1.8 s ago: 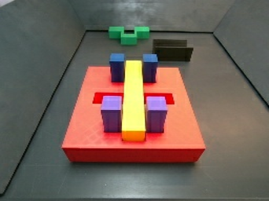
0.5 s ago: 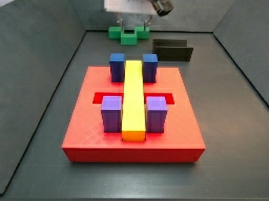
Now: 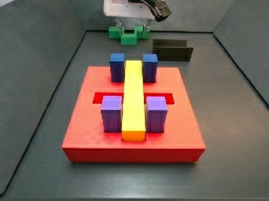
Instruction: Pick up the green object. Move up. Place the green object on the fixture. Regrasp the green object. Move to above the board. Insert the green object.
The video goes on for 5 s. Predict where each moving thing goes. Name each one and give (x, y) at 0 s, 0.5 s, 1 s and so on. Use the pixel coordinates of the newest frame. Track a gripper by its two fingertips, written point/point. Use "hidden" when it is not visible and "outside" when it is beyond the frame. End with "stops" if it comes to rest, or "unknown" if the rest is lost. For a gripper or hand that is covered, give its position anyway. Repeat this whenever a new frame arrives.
green bridge-shaped block: (129, 35) (129, 35) (128, 35) (128, 34) (127, 35) (127, 34) (128, 26) (128, 21) (134, 21) (151, 12) (162, 9)
gripper: (143, 35)/(121, 34) (141, 33)/(120, 31) (138, 36)/(116, 34) (132, 40)/(123, 39) (131, 40)/(122, 39) (132, 39)/(122, 39) (133, 37)/(123, 36) (132, 25)/(122, 25) (140, 25)/(130, 25) (158, 14)/(146, 14) (170, 5)/(158, 6)

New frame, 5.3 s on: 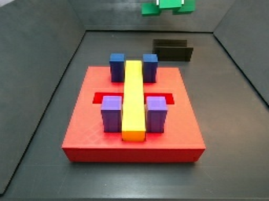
green bridge-shaped block: (169, 7) (176, 16) (184, 29) (179, 38) (178, 41) stops
gripper: (176, 4)/(163, 4) (185, 11)/(172, 12) (193, 24)/(180, 25) (188, 37)/(175, 37) (193, 39)/(170, 40) (197, 19)/(167, 22) (196, 9)/(164, 14) (204, 13)/(171, 16) (210, 15)/(177, 17) (214, 12)/(181, 11) (212, 12)/(180, 9)

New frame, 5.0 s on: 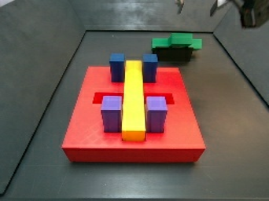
green bridge-shaped block: (177, 42) (177, 42) (177, 42) (177, 42) (177, 42) (176, 41) (175, 40) (176, 39) (179, 28) hidden hidden
gripper: (212, 12)/(180, 9) (203, 23)/(174, 22) (202, 32)/(173, 31) (198, 37)/(170, 36) (194, 42)/(168, 41) (186, 40)/(175, 39) (185, 40)/(173, 39) (185, 38)/(174, 37) (189, 28)/(177, 27) outside outside

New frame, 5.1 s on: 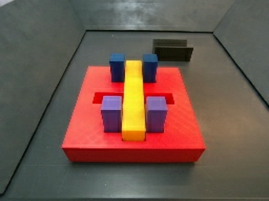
green bridge-shaped block: hidden hidden hidden (154, 1) (150, 24) (141, 48) (138, 56) (138, 59) (139, 62) (137, 66) (134, 69)
gripper: outside outside outside outside outside (151, 33)/(127, 32) (157, 57)/(134, 57) (160, 55)/(138, 55) (150, 48)/(128, 48) (148, 54)/(126, 53) (145, 57)/(124, 56)

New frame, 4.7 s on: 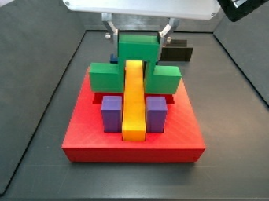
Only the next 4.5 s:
green bridge-shaped block: (136, 68) (132, 70) (133, 74) (133, 76) (133, 79) (133, 81) (133, 81) (135, 83) (136, 87) (135, 92)
gripper: (147, 55)/(126, 54) (144, 58)/(123, 57) (144, 62)/(123, 62) (144, 63)/(123, 62) (144, 70)/(123, 69) (144, 72)/(124, 70) (144, 70)/(124, 70) (145, 72)/(125, 72) (147, 77)/(127, 77) (145, 88)/(127, 86)

